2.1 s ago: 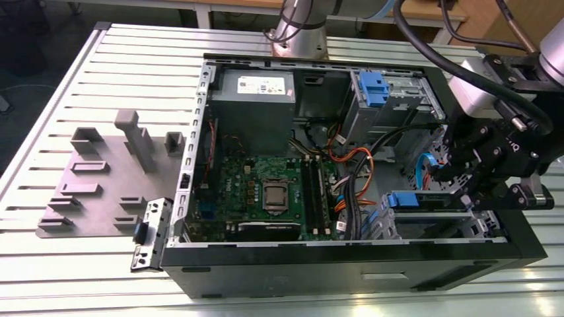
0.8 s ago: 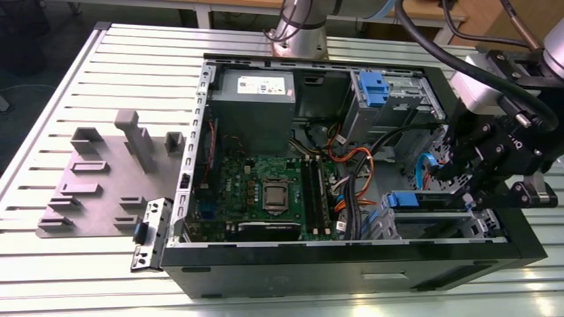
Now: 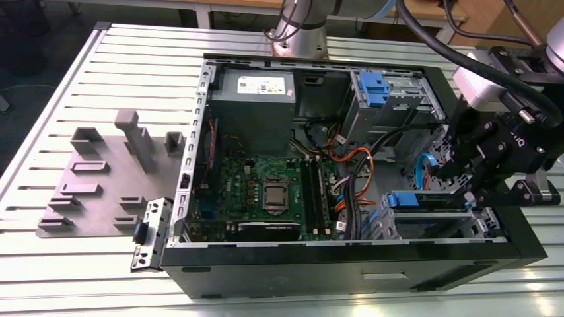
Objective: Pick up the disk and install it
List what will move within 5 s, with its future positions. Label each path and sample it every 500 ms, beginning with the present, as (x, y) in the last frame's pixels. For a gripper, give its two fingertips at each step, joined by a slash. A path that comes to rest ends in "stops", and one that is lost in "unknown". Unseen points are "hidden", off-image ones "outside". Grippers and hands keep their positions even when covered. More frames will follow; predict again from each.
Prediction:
gripper: (447, 178)/(458, 201) (445, 175)/(456, 198) (442, 169)/(453, 192) (440, 166)/(451, 188) (439, 165)/(450, 187) (440, 163)/(450, 185) (441, 164)/(452, 186) (441, 166)/(451, 188) stops

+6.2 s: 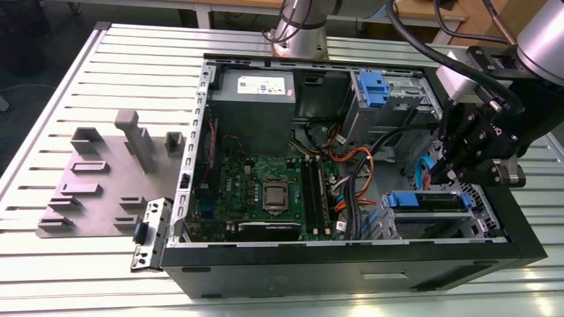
gripper: (439, 174)/(443, 182) (440, 176)/(442, 180) (440, 176)/(442, 180) (438, 177)/(440, 181) (439, 180)/(440, 184) (440, 186)/(442, 190) stops

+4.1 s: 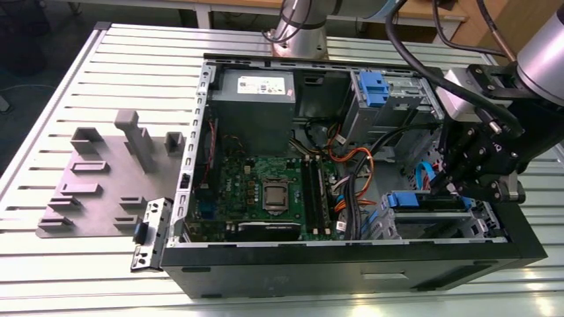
gripper: (440, 188)/(442, 192) (440, 189)/(442, 193) (439, 190)/(441, 194) (439, 190)/(441, 194) (437, 192)/(439, 197) (437, 193)/(439, 197) (436, 193)/(438, 197) (436, 190)/(440, 199) (442, 184)/(446, 193) (444, 181)/(449, 190) (452, 181)/(456, 190)

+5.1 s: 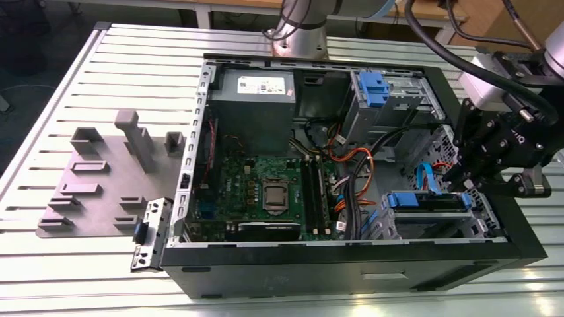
gripper: (453, 180)/(458, 190) (457, 180)/(462, 190) (458, 180)/(462, 190) (458, 180)/(462, 190) (457, 178)/(461, 187) (454, 174)/(459, 183) (452, 169)/(456, 178) (449, 164)/(453, 173) (448, 163)/(452, 171) (450, 163)/(454, 172) (452, 164)/(456, 172)

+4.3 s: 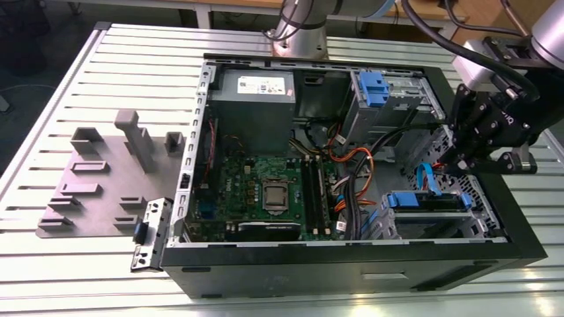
gripper: (449, 163)/(453, 172) (451, 164)/(455, 172) (454, 164)/(458, 173) (458, 165)/(463, 173) stops

